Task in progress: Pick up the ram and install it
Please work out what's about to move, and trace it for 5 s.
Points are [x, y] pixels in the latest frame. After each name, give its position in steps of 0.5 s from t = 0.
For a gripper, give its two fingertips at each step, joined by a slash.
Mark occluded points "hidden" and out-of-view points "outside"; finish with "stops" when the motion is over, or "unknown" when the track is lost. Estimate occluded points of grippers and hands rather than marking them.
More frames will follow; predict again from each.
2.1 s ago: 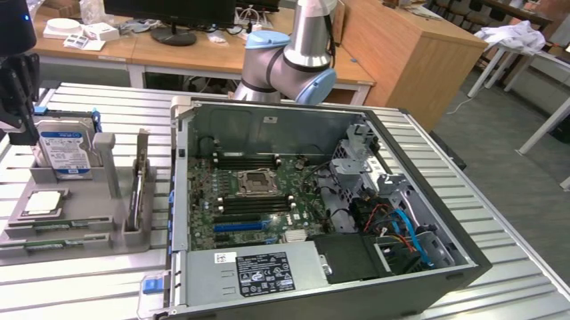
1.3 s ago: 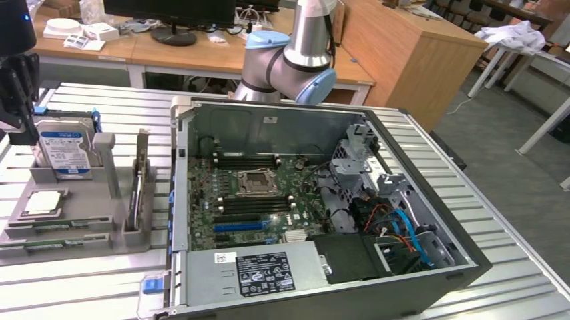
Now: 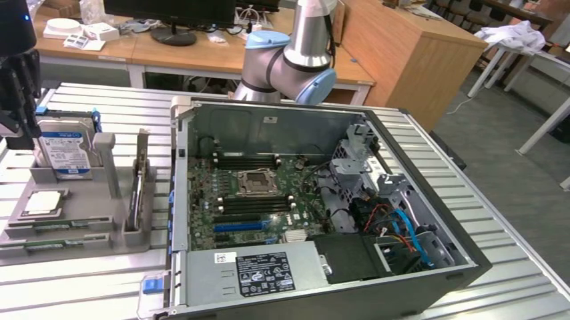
black robot gripper: [20, 148]/[28, 132] [22, 150]/[30, 133] [23, 152]/[31, 135] [24, 156]/[32, 139] [25, 158]/[33, 141] [27, 162]/[35, 145] [28, 164]/[36, 147] [29, 166]/[37, 149] [29, 168]/[37, 151] stops

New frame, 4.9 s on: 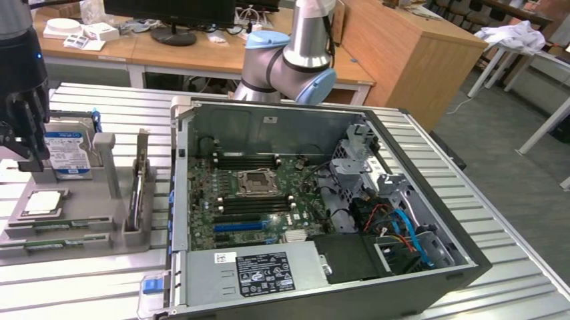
black robot gripper: [31, 171]/[39, 154] [32, 173]/[40, 156] [32, 174]/[40, 157] [33, 176]/[41, 159] [34, 177]/[42, 160] [35, 179]/[43, 163] [37, 182]/[45, 165] [37, 183]/[45, 166] [38, 185]/[46, 168] stops

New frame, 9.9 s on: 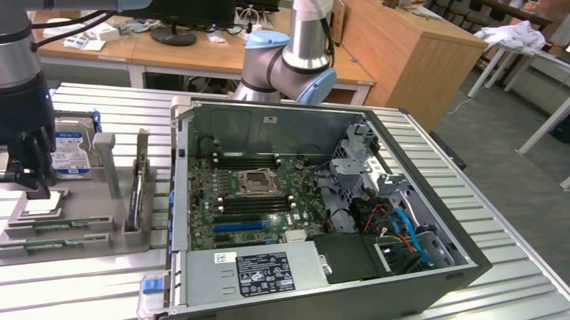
black robot gripper: [38, 199]/[46, 182] [39, 201]/[47, 184] [41, 203]/[48, 186] [42, 205]/[49, 188] [43, 208]/[50, 191] [45, 210]/[52, 193] [45, 212]/[52, 195] [46, 214]/[53, 197] stops

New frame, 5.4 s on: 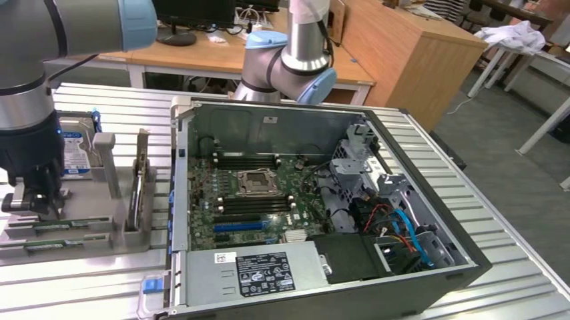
black robot gripper: [48, 219]/[55, 202] [49, 220]/[56, 203] [50, 222]/[57, 205] [50, 223]/[58, 206] [50, 224]/[57, 207] [49, 227]/[56, 210] [48, 229]/[55, 212] stops

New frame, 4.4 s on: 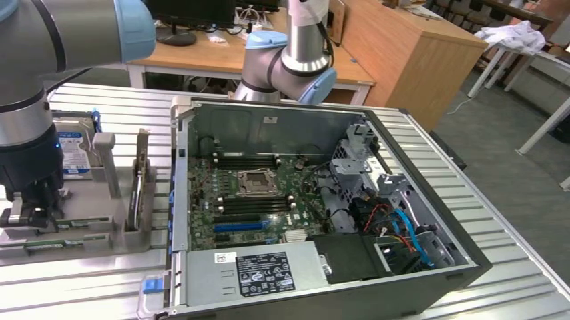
black robot gripper: [47, 232]/[54, 215] [48, 233]/[55, 216] [48, 234]/[55, 217] [49, 236]/[56, 219] [50, 237]/[57, 220] [51, 239]/[58, 222] stops

